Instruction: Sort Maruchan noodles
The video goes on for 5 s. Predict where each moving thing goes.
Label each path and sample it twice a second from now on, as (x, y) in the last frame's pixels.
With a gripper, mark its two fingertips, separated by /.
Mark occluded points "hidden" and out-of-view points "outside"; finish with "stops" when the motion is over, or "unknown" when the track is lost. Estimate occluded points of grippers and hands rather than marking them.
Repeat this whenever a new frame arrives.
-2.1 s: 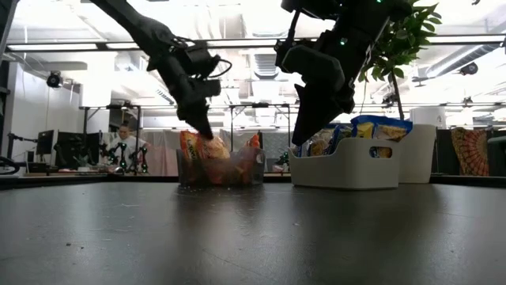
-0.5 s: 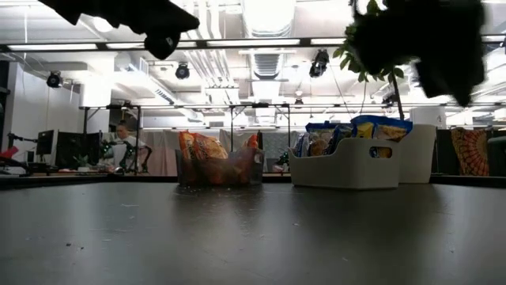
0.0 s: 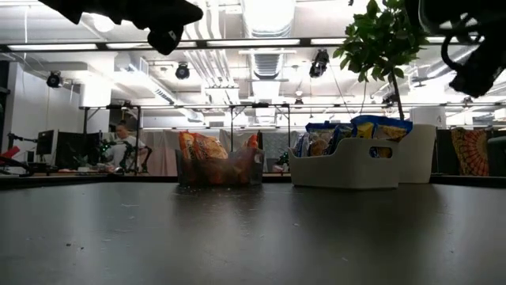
orange Maruchan ramen packet: hidden (375, 183) (233, 181) (233, 181) (237, 181) (240, 181) (243, 180) (237, 176) (237, 173) (234, 164) (233, 163)
left gripper: (202, 16)/(203, 12) (209, 17)/(210, 13) (214, 83)/(217, 80) (192, 146)/(195, 143) (189, 177)/(193, 173) (193, 189)/(198, 185) (198, 196)/(203, 192) (197, 196)/(202, 192) (195, 196)/(200, 192) (191, 191)/(196, 187) (189, 187)/(194, 183)
right gripper: outside (372, 112)/(377, 113) (309, 74)/(315, 77) (322, 122)/(327, 131) (307, 145)/(326, 162) (281, 150)/(316, 173) (255, 154)/(296, 180) (236, 150)/(277, 175) (240, 154)/(268, 170) (241, 140)/(256, 153) (243, 138)/(253, 147)

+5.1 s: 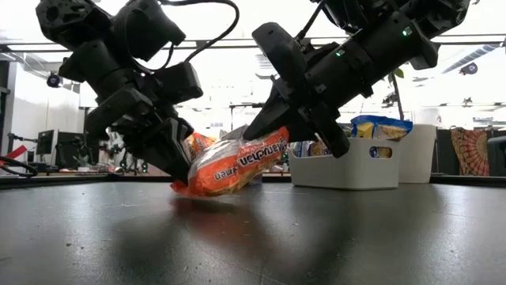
orange Maruchan ramen packet: (233, 163) (233, 153) (232, 143) (253, 177) (253, 177) (253, 177) (247, 176) (238, 177) (236, 177) (236, 174) (235, 171)
left gripper: (189, 186)/(194, 182) (189, 139)/(193, 135) (190, 92)/(193, 88) (191, 88)/(194, 84) (209, 124)/(213, 120) (222, 168)/(226, 164) (206, 182)/(212, 176) (204, 176)/(208, 171) (194, 174)/(198, 170) (192, 181)/(196, 177) (192, 189)/(197, 185)
right gripper: (244, 138)/(252, 146) (241, 123)/(248, 130) (239, 108)/(244, 113) (240, 112)/(244, 116) (284, 120)/(289, 124) (332, 150)/(338, 162) (311, 153)/(327, 160) (279, 140)/(311, 167) (260, 145)/(292, 176) (245, 144)/(276, 176) (231, 141)/(262, 174)

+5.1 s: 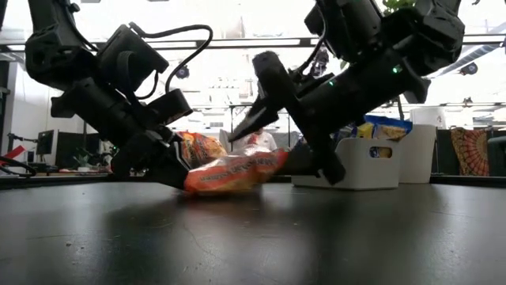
orange Maruchan ramen packet: (235, 170) (230, 164) (229, 162) (228, 160) (225, 158) (223, 153) (217, 128) (217, 101) (223, 89) (229, 88) (231, 105)
left gripper: (192, 191)/(197, 187) (195, 192)/(200, 188) (201, 193)/(205, 188) (200, 186)/(204, 181) (195, 172)/(198, 168) (179, 152)/(182, 149) (169, 82)/(172, 78) (160, 29)/(162, 25) (152, 13)/(153, 9) outside outside
right gripper: (229, 141)/(259, 173) (227, 139)/(251, 163) (230, 141)/(248, 156) (231, 141)/(248, 154) (230, 139)/(247, 153) (229, 134)/(246, 147) (222, 110)/(238, 121) (219, 87)/(232, 95) (222, 78)/(233, 82) (227, 78)/(237, 81) (229, 93)/(239, 94)

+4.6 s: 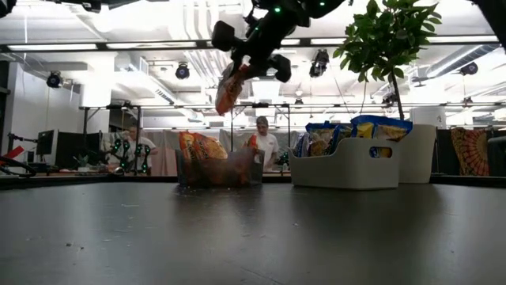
orange Maruchan ramen packet: (230, 88) (231, 109) (233, 130) (233, 144) (232, 148) (231, 148) (233, 151) (232, 155) (228, 156) stops
right gripper: (229, 78)/(238, 81) (229, 96)/(239, 98) (229, 115)/(239, 115) (228, 131)/(239, 130) (224, 137)/(238, 135) (224, 127)/(241, 127) (230, 128)/(241, 129) (230, 134)/(239, 135) (225, 135)/(235, 135) (222, 127)/(231, 128) (221, 138)/(229, 138)

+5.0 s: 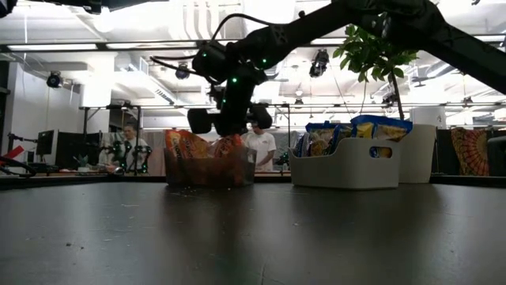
left gripper: outside outside outside outside (143, 27)/(145, 23) (135, 31)/(136, 26) (122, 28)/(122, 23) (123, 40)/(122, 34) (126, 54)/(124, 47) (124, 54)/(123, 47) (120, 46)/(119, 39)
right gripper: (221, 138)/(229, 138) (222, 130)/(230, 129) (222, 121)/(230, 120) (227, 115)/(235, 113) (251, 117)/(256, 119) (296, 91)/(301, 96) (343, 78)/(346, 83) (371, 62)/(374, 67) (391, 50)/(394, 55) (394, 60)/(397, 66) (395, 72)/(397, 77)

